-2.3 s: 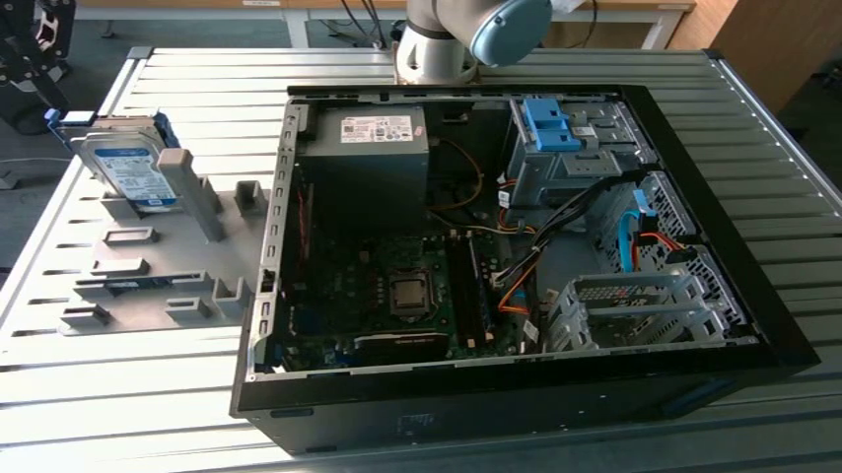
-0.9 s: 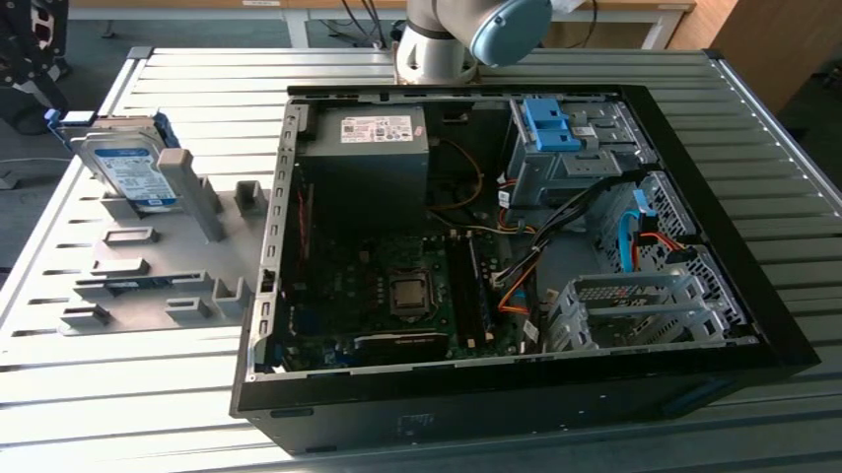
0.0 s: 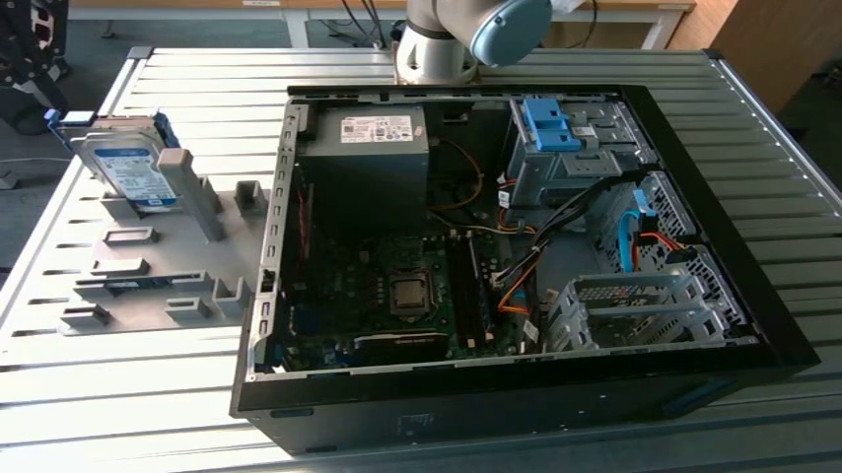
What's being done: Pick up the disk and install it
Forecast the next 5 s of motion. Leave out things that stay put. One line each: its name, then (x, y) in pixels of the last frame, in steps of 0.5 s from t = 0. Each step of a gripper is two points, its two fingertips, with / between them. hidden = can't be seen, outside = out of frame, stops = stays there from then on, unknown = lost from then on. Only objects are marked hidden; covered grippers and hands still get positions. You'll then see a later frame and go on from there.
gripper: (61, 106)/(61, 106) (61, 106)/(61, 106) (61, 106)/(60, 106) (60, 107)/(60, 107) (61, 107)/(60, 108) (60, 108)/(60, 109) (60, 109)/(60, 109) (60, 109)/(60, 109) (61, 109)/(60, 109) (68, 102)/(57, 114) (78, 93)/(58, 116)

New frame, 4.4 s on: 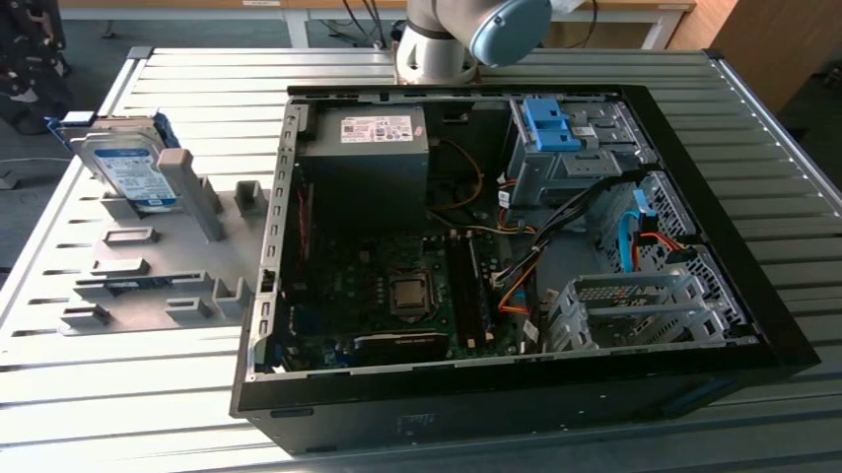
gripper: (66, 104)/(57, 114) (76, 94)/(57, 115) (80, 98)/(62, 121) (83, 103)/(66, 126) (88, 107)/(72, 130) (90, 114)/(74, 138) (94, 121)/(79, 144) (96, 126)/(82, 149) stops

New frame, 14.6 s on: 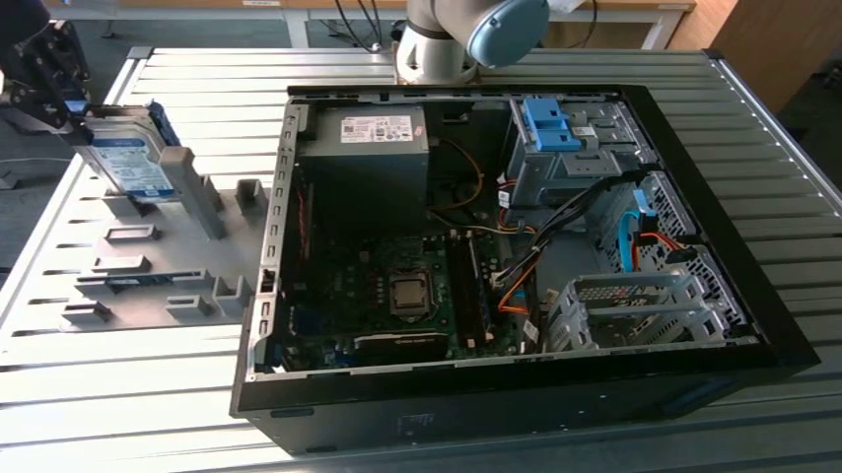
hard disk in blue caddy: (122, 151) (121, 149) (120, 147) (118, 145) (117, 143) (116, 142) (115, 141) stops
gripper: (94, 127)/(86, 143) (93, 125)/(84, 142) (91, 123)/(82, 139) (89, 120)/(80, 136) (88, 118)/(79, 134) (87, 116)/(78, 133) stops

